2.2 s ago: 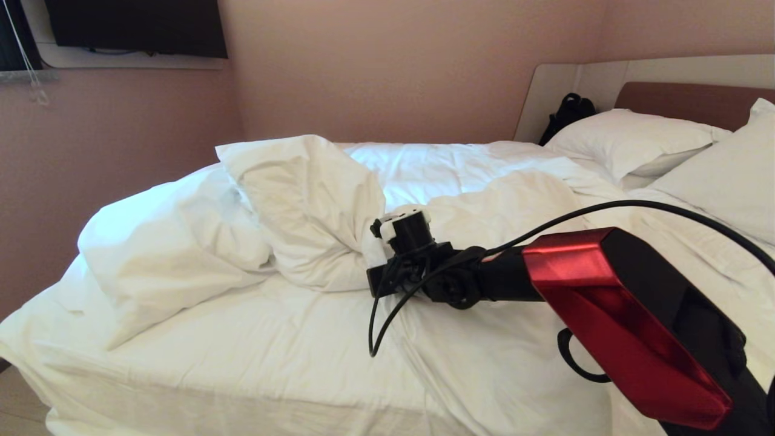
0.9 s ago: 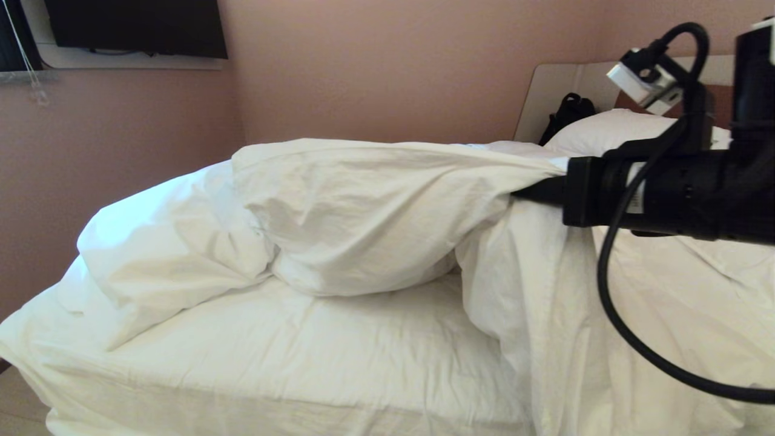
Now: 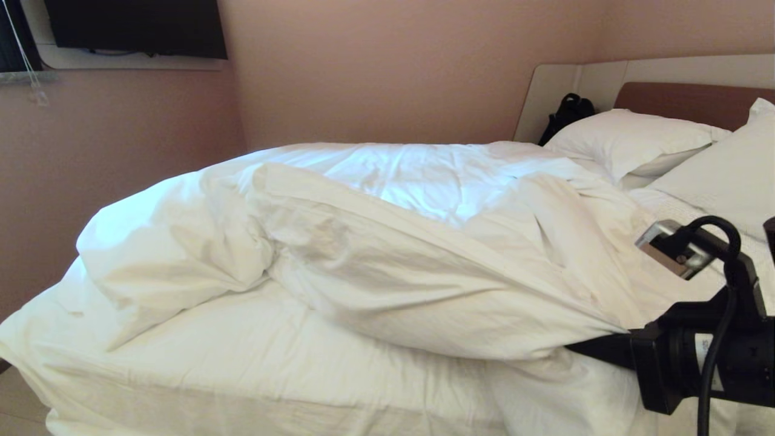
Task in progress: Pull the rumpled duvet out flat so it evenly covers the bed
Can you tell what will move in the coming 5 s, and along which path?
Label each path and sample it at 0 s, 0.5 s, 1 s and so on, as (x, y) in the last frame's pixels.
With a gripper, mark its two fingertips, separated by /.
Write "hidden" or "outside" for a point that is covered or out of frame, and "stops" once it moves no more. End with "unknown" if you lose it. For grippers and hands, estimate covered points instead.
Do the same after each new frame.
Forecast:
robot's right gripper: (560, 331)/(561, 331) (553, 358)/(566, 349) (549, 283)/(581, 265) (495, 196)/(521, 192) (398, 170)/(398, 170) (350, 222)/(350, 222) (314, 246)/(334, 238) (290, 245)/(342, 220) (318, 239)/(374, 211) (322, 250)/(376, 222) (329, 260)/(367, 239)

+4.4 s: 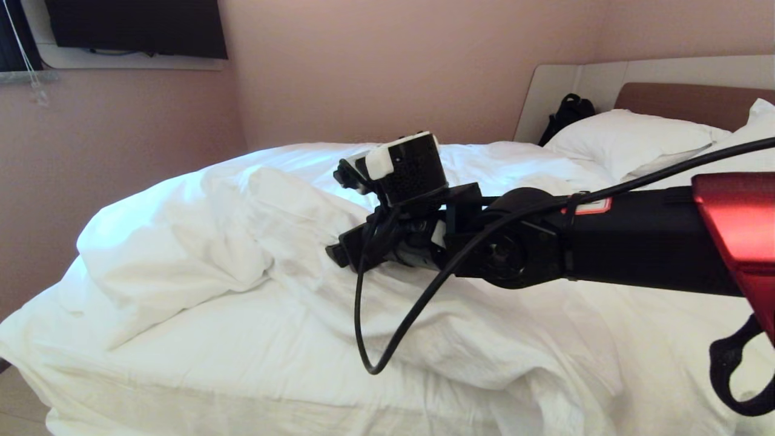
white duvet: (448, 271) (447, 273) (446, 274) (445, 277) (442, 280) (439, 285) (437, 288) stops
robot's right gripper: (323, 245)/(377, 217) (324, 261)/(371, 236) (349, 248)/(350, 248) (350, 293)/(351, 292) (335, 334)/(336, 333) (322, 424)/(324, 422) outside (324, 396)/(325, 395) (335, 432)/(335, 431) outside outside

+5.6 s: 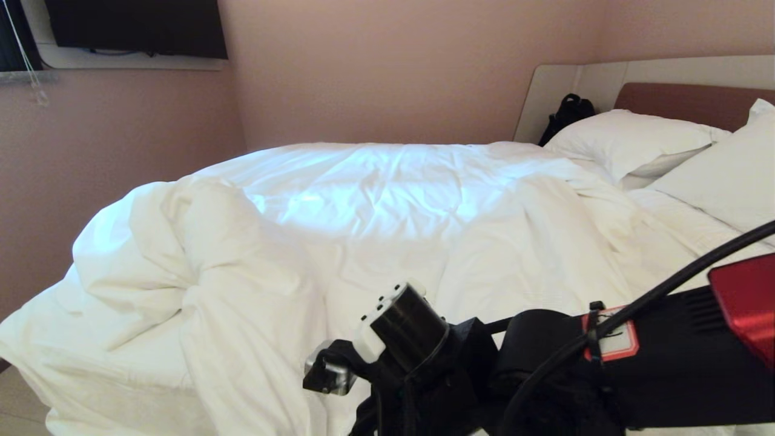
robot's right gripper: outside (313, 415)/(358, 356) (357, 369)/(359, 367) (347, 431)/(347, 430) outside outside outside outside (422, 292)/(422, 292) (599, 240)/(622, 249) (734, 279)/outside

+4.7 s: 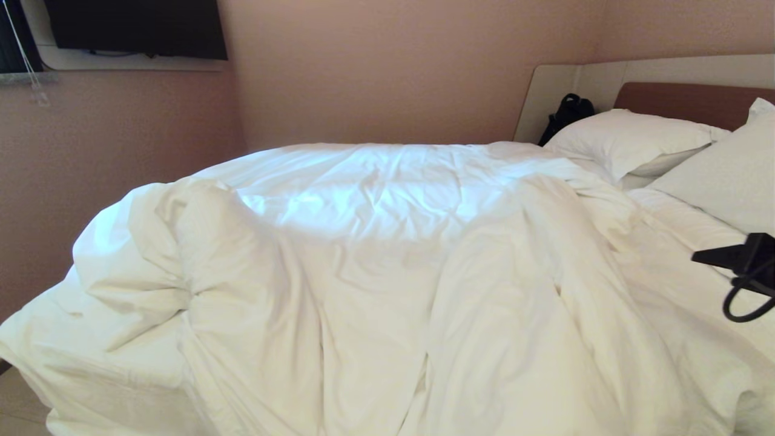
robot's right gripper: (680, 251)/(717, 272) (737, 306)/outside (745, 339)/outside (732, 349)/outside (709, 369)/(756, 383) (686, 383)/(724, 390) (691, 389)/(708, 393) (732, 377)/(732, 377) outside outside outside

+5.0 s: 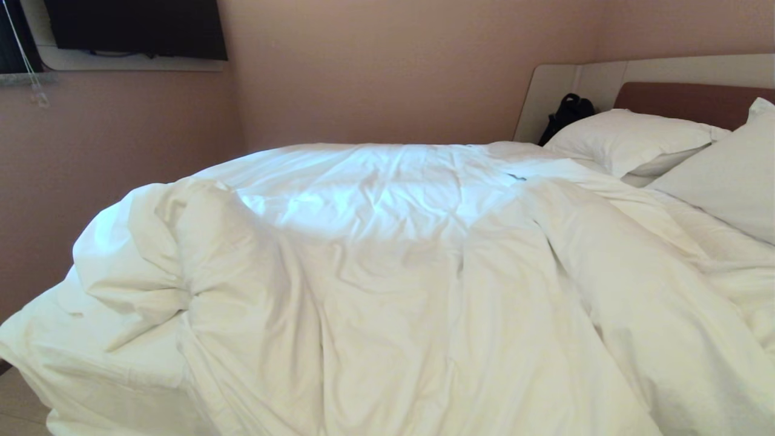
robot's right gripper: outside outside outside outside outside (729, 209)/(774, 242) (709, 244)/(741, 268) (712, 262)/(712, 262) (718, 256)/(720, 258) (694, 257)/(713, 275) (675, 263)/(694, 286)

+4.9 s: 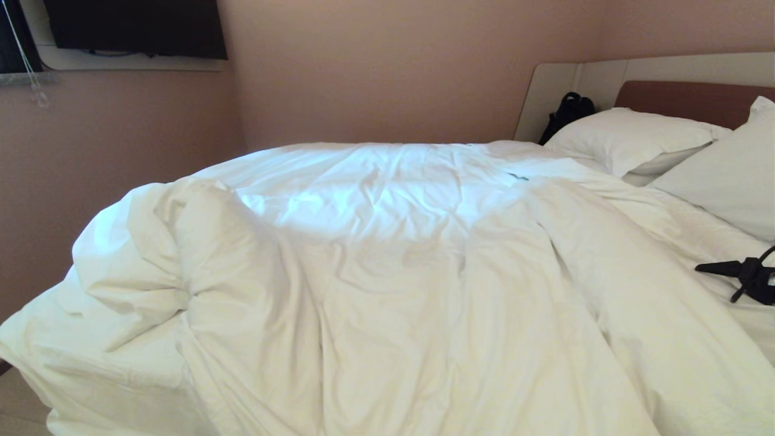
robot's right gripper: (680, 261)/(699, 284) (663, 274)/(683, 296) (662, 280)/(678, 303) (677, 280)/(682, 286) (746, 249)/(747, 250) outside outside outside outside outside outside

